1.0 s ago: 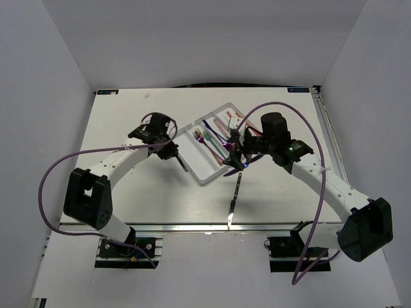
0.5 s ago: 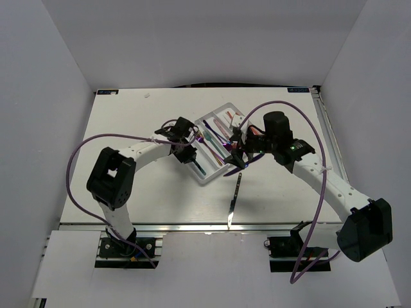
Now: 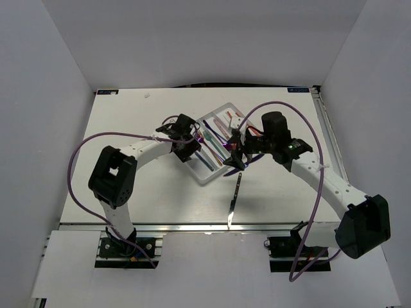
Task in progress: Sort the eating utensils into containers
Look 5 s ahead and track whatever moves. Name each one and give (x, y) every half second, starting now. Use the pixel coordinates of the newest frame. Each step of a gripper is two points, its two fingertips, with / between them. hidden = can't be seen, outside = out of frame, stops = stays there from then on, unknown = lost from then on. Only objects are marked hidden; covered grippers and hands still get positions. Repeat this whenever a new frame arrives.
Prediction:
steel knife with dark patterned handle: (234, 201) (234, 201) (232, 199) (226, 196) (212, 184) (191, 152) (195, 148) (198, 152) stops
robot's left gripper: (190, 158)/(198, 151) (185, 141)/(202, 140) (154, 147)/(175, 154) (152, 144)/(174, 151) (151, 143)/(173, 150) stops
robot's right gripper: (223, 162)/(227, 142) (235, 197)/(224, 178) (241, 200)/(230, 191) (235, 194)/(233, 193) (212, 182)/(211, 180) (192, 155)/(193, 153) (194, 147)/(196, 146) (192, 150)/(199, 143) (238, 171)/(236, 158) (254, 175)/(247, 162) (254, 168)/(249, 157)

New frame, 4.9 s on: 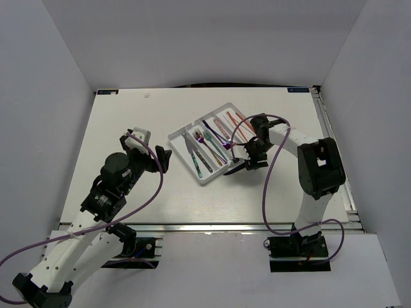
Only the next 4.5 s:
iridescent blue-purple knife: (244, 165) (246, 167) (248, 170) (245, 174) (239, 183) (202, 166) (188, 150) (195, 157) (202, 155) (202, 155)
robot's right gripper: (254, 169)/(248, 157) (254, 168)/(251, 161) (254, 170)/(251, 165) (254, 169)/(253, 167) (245, 183)/(244, 181) (209, 169)/(208, 167) (192, 153)/(192, 151) (199, 157)/(202, 153) (213, 145)/(222, 130) (250, 142)/(263, 129)

